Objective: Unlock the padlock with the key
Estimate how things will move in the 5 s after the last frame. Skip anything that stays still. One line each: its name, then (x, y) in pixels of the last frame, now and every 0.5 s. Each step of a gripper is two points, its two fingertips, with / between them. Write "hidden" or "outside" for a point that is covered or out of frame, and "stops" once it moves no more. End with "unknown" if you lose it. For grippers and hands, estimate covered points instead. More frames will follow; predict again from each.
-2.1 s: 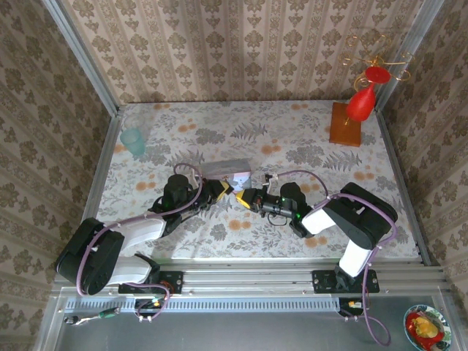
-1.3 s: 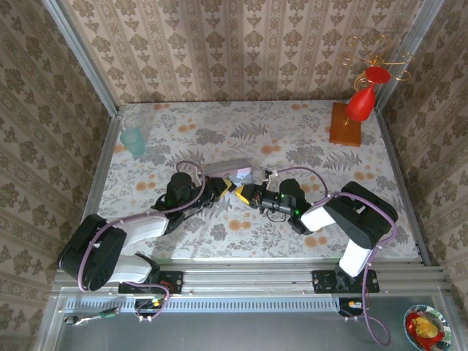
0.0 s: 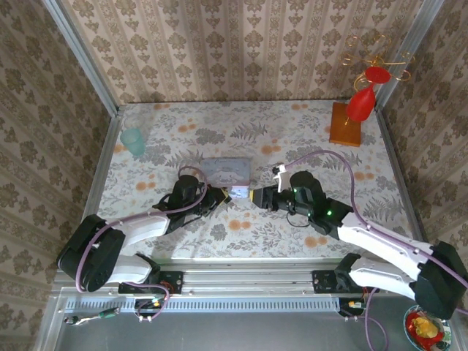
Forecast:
robot's right gripper: (251, 193)/(257, 192) (240, 219)/(245, 212) (234, 217)/(239, 210) (230, 209)/(233, 203) (229, 204)/(232, 200) (229, 204)/(232, 201) (228, 206)/(231, 204) (226, 212)/(229, 211) (227, 212)/(234, 210) (224, 217)/(231, 210) (225, 206)/(229, 203)

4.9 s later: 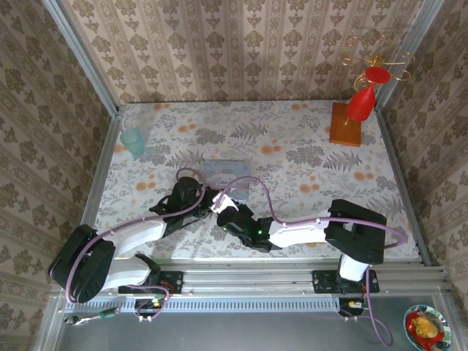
robot's right gripper: (224, 207)/(229, 203) (238, 218)/(242, 213) (230, 210)/(235, 206) (231, 206)/(235, 203) (229, 207)/(235, 201) (234, 208)/(241, 202) (233, 209)/(241, 202) (232, 207)/(238, 201) (231, 207)/(235, 203) (231, 206)/(232, 206) (234, 207)/(237, 206)

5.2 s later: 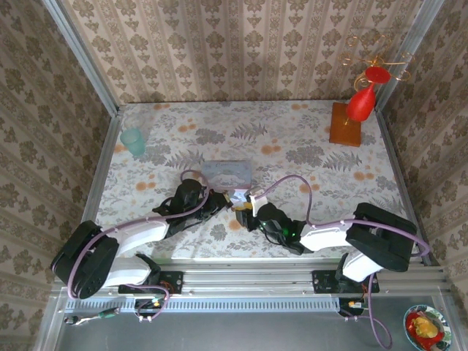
light blue tin box: (227, 181) (230, 183) (230, 183) (230, 183) (230, 183) (231, 182) (234, 182) (237, 181) (237, 179) (234, 175) (235, 175)
small black padlock: (229, 203) (234, 209) (235, 209) (235, 208) (235, 207) (238, 206) (242, 203) (246, 200) (249, 197) (252, 187) (253, 185)
small silver key: (233, 209) (238, 216) (240, 217) (239, 216) (239, 215) (241, 214) (245, 211) (249, 208) (252, 205) (255, 195) (256, 193)
robot's left gripper: (226, 201)/(227, 200) (233, 207)/(234, 207) (221, 205)/(231, 200) (190, 181)/(208, 177) (197, 189)/(213, 185) (197, 189)/(213, 185) (201, 189)/(217, 186) (207, 197)/(223, 194) (213, 199)/(229, 196) (218, 206)/(235, 204) (215, 201)/(232, 199)
robot's right gripper: (238, 208)/(245, 204) (248, 206)/(258, 202) (249, 204)/(259, 202) (240, 210)/(249, 208) (236, 209)/(245, 207) (236, 211)/(240, 210) (241, 210)/(243, 210) (245, 205)/(248, 206) (248, 201)/(250, 202) (250, 192)/(253, 193) (251, 194)/(253, 195)

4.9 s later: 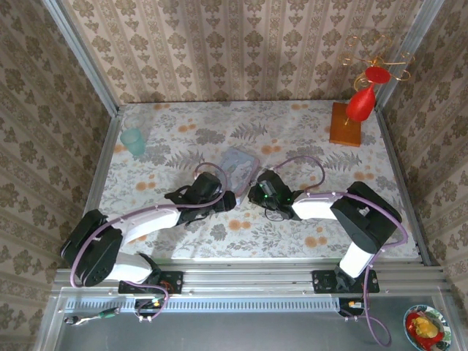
small black padlock: (253, 185) (254, 184) (256, 185) (261, 187) (271, 191) (278, 191) (280, 191) (281, 193) stops
small silver key: (256, 193) (257, 192) (259, 193) (265, 196) (275, 199) (281, 200) (284, 200) (284, 202) stops
robot's left gripper: (215, 203)/(232, 200) (215, 197)/(233, 194) (215, 198)/(233, 195) (215, 197)/(233, 194) (194, 190)/(212, 188) (164, 192)/(187, 191) (162, 195)/(185, 194) (161, 194)/(185, 193) (159, 195)/(185, 193) (141, 185)/(168, 177) (130, 180)/(158, 173)
robot's right gripper: (252, 193)/(254, 194) (254, 186)/(256, 187) (255, 188)/(257, 189) (260, 191)/(262, 192) (272, 193)/(274, 194) (281, 192)/(284, 193) (280, 193)/(284, 194) (282, 196)/(288, 196) (289, 188)/(302, 188) (301, 187)/(325, 186) (307, 188)/(334, 186)

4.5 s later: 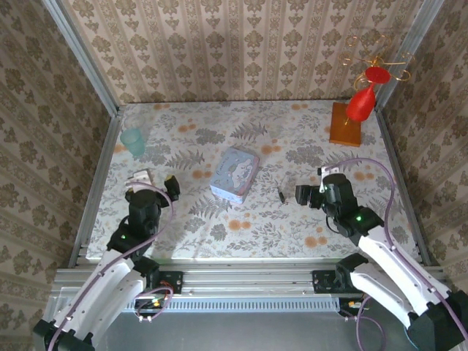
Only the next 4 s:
robot's left gripper: (142, 185)/(169, 177) (130, 180)/(158, 174) (136, 173)/(163, 172) (134, 166)/(160, 163) stops
robot's right gripper: (301, 187)/(325, 186) (307, 188)/(334, 186) (310, 178)/(338, 176) (312, 171)/(340, 169) (312, 167)/(339, 166) (316, 164)/(341, 165) stops

